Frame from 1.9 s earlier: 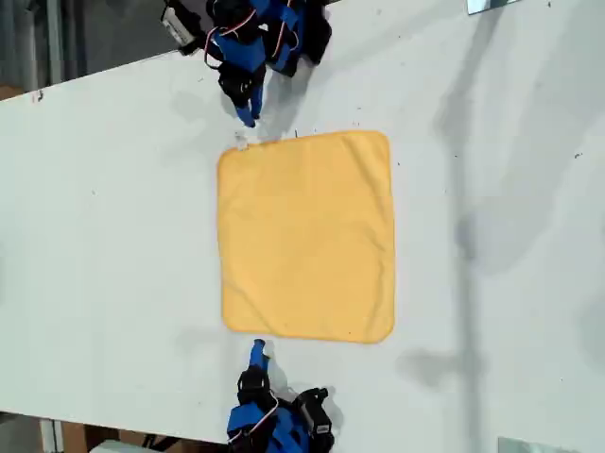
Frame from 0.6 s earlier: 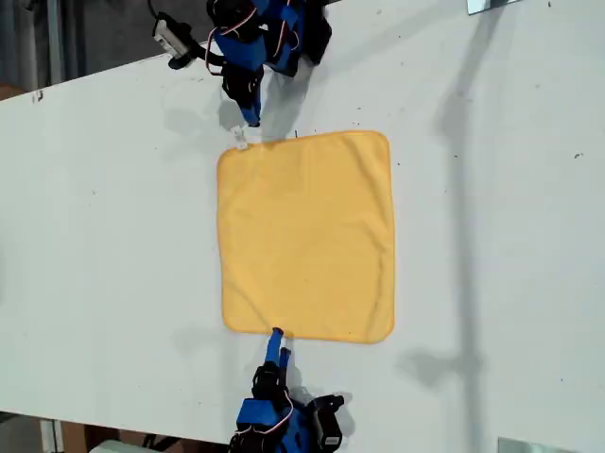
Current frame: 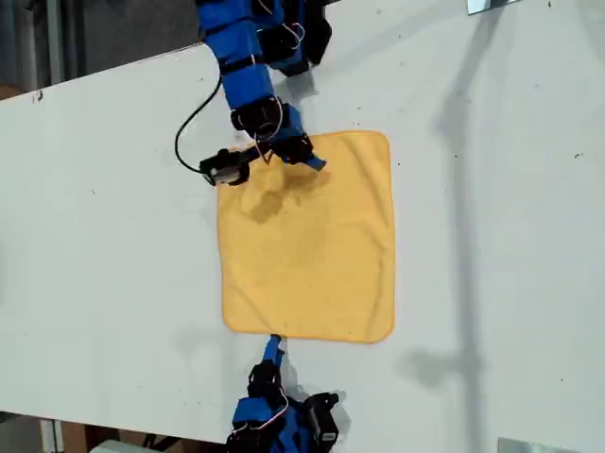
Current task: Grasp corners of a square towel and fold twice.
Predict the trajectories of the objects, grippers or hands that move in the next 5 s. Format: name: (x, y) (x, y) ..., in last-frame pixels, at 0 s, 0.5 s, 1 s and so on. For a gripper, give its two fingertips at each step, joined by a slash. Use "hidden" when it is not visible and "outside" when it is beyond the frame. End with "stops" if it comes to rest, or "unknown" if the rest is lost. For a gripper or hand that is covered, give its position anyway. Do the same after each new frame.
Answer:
yellow square towel: (306, 237) (306, 237) (306, 238) (307, 240) (307, 240) (308, 238) (308, 237) (303, 237) (288, 239) (273, 241) (241, 240)
robot's left gripper: (280, 347)/(280, 338) (296, 350)/(296, 339) (297, 350)/(297, 338) (314, 350)/(315, 336) (345, 325)/(349, 308) (378, 349)/(381, 331) (388, 336)/(389, 318) (393, 320)/(393, 319) (376, 324)/(376, 324) (311, 305)/(311, 304) (199, 318)/(199, 318)
robot's right gripper: (304, 145)/(311, 159) (347, 123)/(357, 137) (362, 140)/(373, 153) (367, 149)/(368, 149) (367, 148)/(367, 148) (367, 148)/(367, 148) (366, 147)/(367, 147) (366, 146)/(366, 146) (355, 140)/(355, 140) (290, 160)/(290, 160) (190, 152)/(190, 152)

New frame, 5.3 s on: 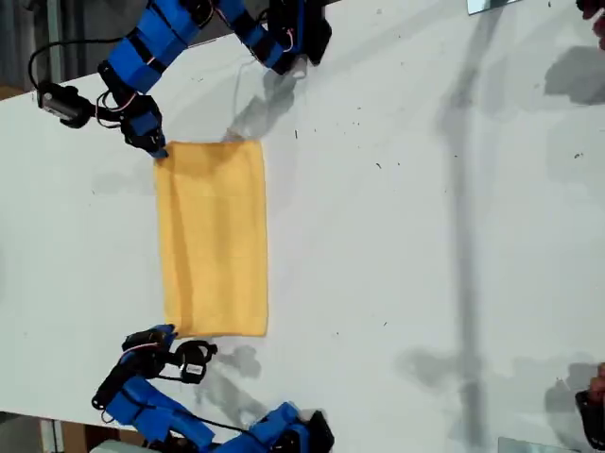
yellow square towel: (214, 239) (224, 239) (233, 239) (236, 238) (238, 237) (239, 237) (241, 237) (240, 238) (240, 240) (239, 241) (234, 225)
robot's left gripper: (168, 326)/(167, 326) (184, 327)/(184, 327) (212, 329)/(212, 328) (229, 329)/(229, 329) (243, 328)/(243, 328) (246, 328)/(245, 321) (241, 338)/(240, 324) (241, 349)/(239, 336) (252, 360)/(247, 349) stops
robot's right gripper: (163, 146)/(163, 147) (185, 148)/(185, 148) (218, 144)/(218, 144) (232, 140)/(232, 140) (244, 141)/(244, 141) (245, 140)/(245, 150) (243, 140)/(243, 154) (240, 130)/(240, 146) (241, 148)/(244, 164) (237, 143)/(237, 144) (222, 115)/(222, 116)

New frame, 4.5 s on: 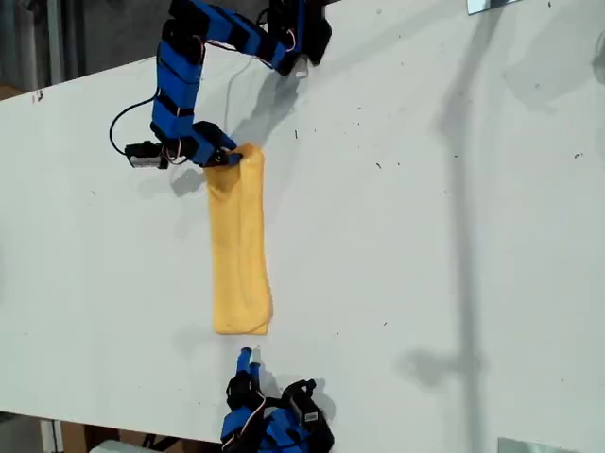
yellow square towel: (239, 242) (234, 224) (229, 207) (228, 209) (230, 225) (231, 233) stops
robot's left gripper: (252, 360)/(248, 350) (252, 360)/(248, 351) (252, 360)/(249, 352) (252, 360)/(249, 352) (252, 359)/(249, 352) (252, 359)/(249, 352) (252, 359)/(248, 352) (251, 359)/(248, 352) (251, 359)/(248, 352) (256, 356)/(253, 349) (273, 351)/(273, 349)
robot's right gripper: (236, 141)/(236, 142) (221, 113)/(221, 113) (201, 99)/(201, 99) (198, 176)/(198, 177) (216, 228)/(217, 229) (212, 250)/(212, 250) (209, 250)/(212, 262) (202, 231)/(207, 250) (245, 151)/(243, 172) (262, 123)/(257, 134) (262, 113)/(252, 123)

